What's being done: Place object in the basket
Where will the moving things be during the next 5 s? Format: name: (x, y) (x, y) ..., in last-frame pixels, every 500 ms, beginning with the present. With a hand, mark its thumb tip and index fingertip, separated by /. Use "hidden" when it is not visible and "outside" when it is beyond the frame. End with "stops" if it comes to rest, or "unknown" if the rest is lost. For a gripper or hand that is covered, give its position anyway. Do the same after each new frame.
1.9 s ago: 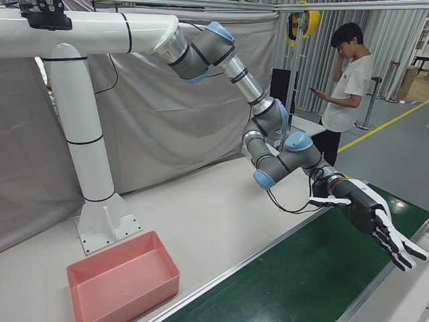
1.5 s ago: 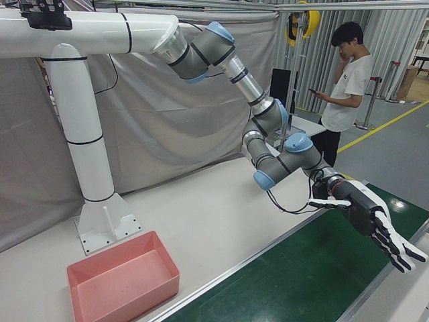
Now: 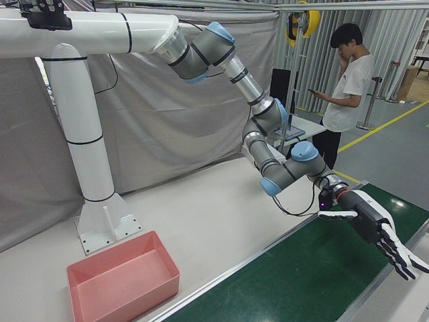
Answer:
black smartphone: (314, 93) (311, 97) (308, 105) (304, 120) stops
five-fingered robot hand: (318, 214)/(428, 271) (318, 214)/(428, 271) (318, 214)/(428, 272) (317, 215)/(427, 273) (316, 216)/(426, 274) (315, 216)/(424, 275) (314, 217)/(423, 276) (313, 218)/(422, 277) (312, 218)/(421, 278) stops
human hand on the left: (315, 91)/(312, 94) (313, 96)/(309, 98) (309, 104)/(305, 105) (303, 119)/(300, 121) stops
human hand on the right: (344, 58)/(339, 52) (342, 58)/(337, 52) (340, 58)/(336, 52) outside outside (360, 46)/(360, 41) (361, 47)/(359, 43) (360, 65)/(359, 63) (359, 92)/(359, 92) (358, 118)/(358, 121) outside

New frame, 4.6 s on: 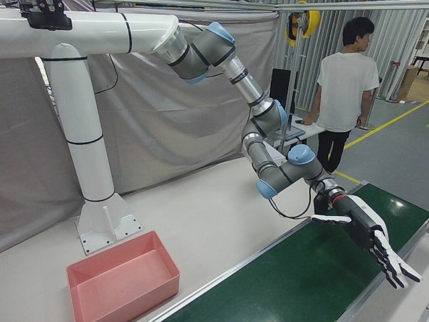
tea bottle with yellow cap: hidden hidden hidden hidden hidden (184, 321) (199, 321) (211, 317) (223, 311) (234, 305) (245, 298)
five-fingered robot hand: (311, 218)/(420, 280) (311, 218)/(420, 280) (310, 218)/(419, 280) (310, 218)/(419, 280) (310, 218)/(419, 280) (310, 218)/(419, 281) (309, 219)/(417, 282) (303, 222)/(408, 289) (292, 228)/(393, 298) (277, 236)/(368, 309) (262, 244)/(344, 320)
human hand on the right: (357, 123)/(358, 127) outside outside outside outside (316, 128)/(317, 132) (318, 130)/(320, 134) stops

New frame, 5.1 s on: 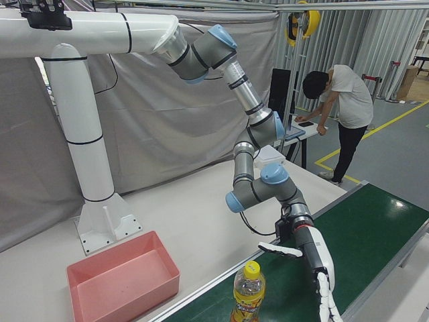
tea bottle with yellow cap: (247, 296) (257, 293) (267, 289) (270, 283) (268, 277) (219, 270) (163, 263) (108, 256) (100, 266) (94, 276) (88, 285)
black smartphone: (306, 124) (306, 124) (306, 124) (306, 124) (306, 124) (306, 123) (306, 121) (306, 119) (310, 109) (314, 99) (318, 89)
five-fingered robot hand: (259, 246)/(340, 321) (251, 248)/(325, 321) (243, 250)/(309, 321) (241, 259)/(286, 310) (244, 273)/(258, 290) (201, 262)/(203, 279) (151, 248)/(145, 269) (101, 235)/(88, 259) (97, 227)/(74, 264) (95, 220)/(61, 270) (92, 213)/(50, 276)
human hand on the left: (300, 121)/(295, 121) (303, 120)/(297, 121) (306, 120)/(300, 121) (308, 120)/(302, 121) (309, 121)/(303, 120) (309, 120)/(304, 119) (309, 119)/(305, 119) (310, 117)/(305, 118) (313, 108)/(309, 109) (316, 97)/(313, 99) (320, 88)/(316, 90)
human hand on the right: (318, 130)/(320, 134) (318, 130)/(320, 134) (318, 130)/(320, 134) (318, 130)/(320, 134) (318, 130)/(320, 134) (318, 130)/(320, 134) (318, 130)/(320, 134) (318, 130)/(320, 134) (318, 117)/(319, 120) (319, 102)/(318, 106) (320, 89)/(316, 92)

